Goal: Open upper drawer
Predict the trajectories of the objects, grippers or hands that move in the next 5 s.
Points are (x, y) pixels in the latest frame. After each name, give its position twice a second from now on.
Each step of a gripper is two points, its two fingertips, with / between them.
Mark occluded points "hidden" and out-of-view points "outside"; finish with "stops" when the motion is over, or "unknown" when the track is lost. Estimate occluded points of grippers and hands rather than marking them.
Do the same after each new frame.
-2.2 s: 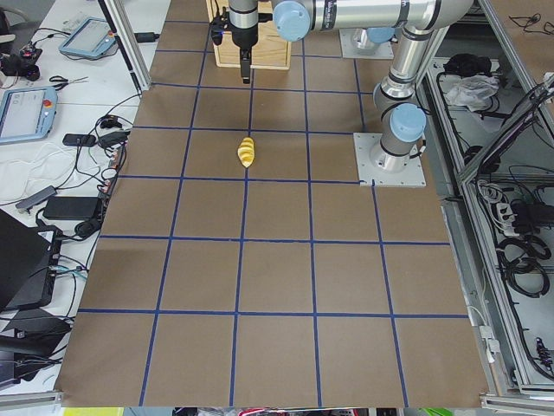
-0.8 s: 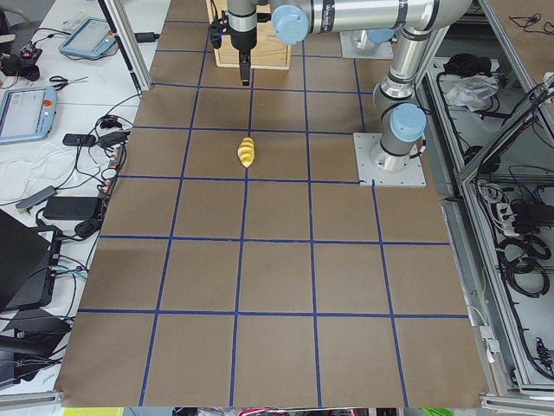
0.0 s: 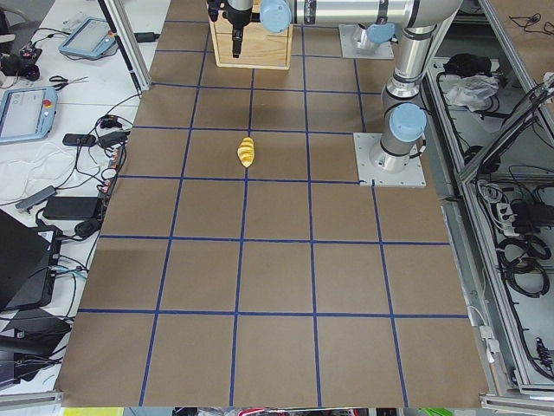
black robot gripper: (235, 57)/(236, 55) (238, 46)/(238, 44) (240, 36)/(240, 34) (241, 37)/(241, 34) (242, 38)/(242, 34) (242, 39)/(242, 35) (241, 39)/(242, 37) (240, 40)/(241, 38) (239, 42)/(239, 39) stops

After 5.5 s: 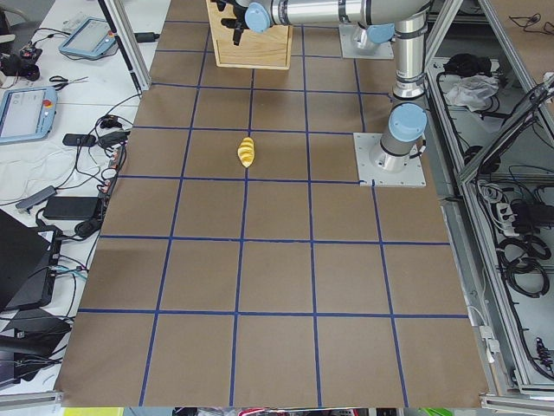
wooden drawer with black handle: (250, 12) (250, 16) (249, 19) (249, 21) (249, 23) (249, 25) (248, 27) (248, 29) (248, 31) stops
black robot gripper: (236, 45)/(236, 42) (234, 49)/(234, 47) (233, 52)/(233, 50) (232, 54)/(232, 51) (232, 56)/(232, 53) (230, 58)/(230, 55) (228, 60)/(228, 57) (227, 62)/(227, 59) stops

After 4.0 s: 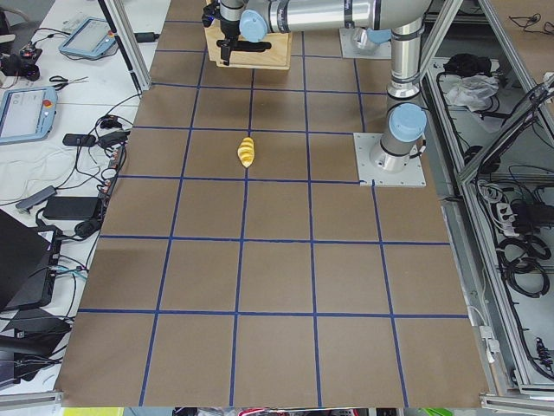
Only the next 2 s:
black robot gripper: (226, 64)/(226, 62) (227, 65)/(227, 62) (229, 65)/(229, 63) (230, 66)/(230, 63) (240, 66)/(240, 64)

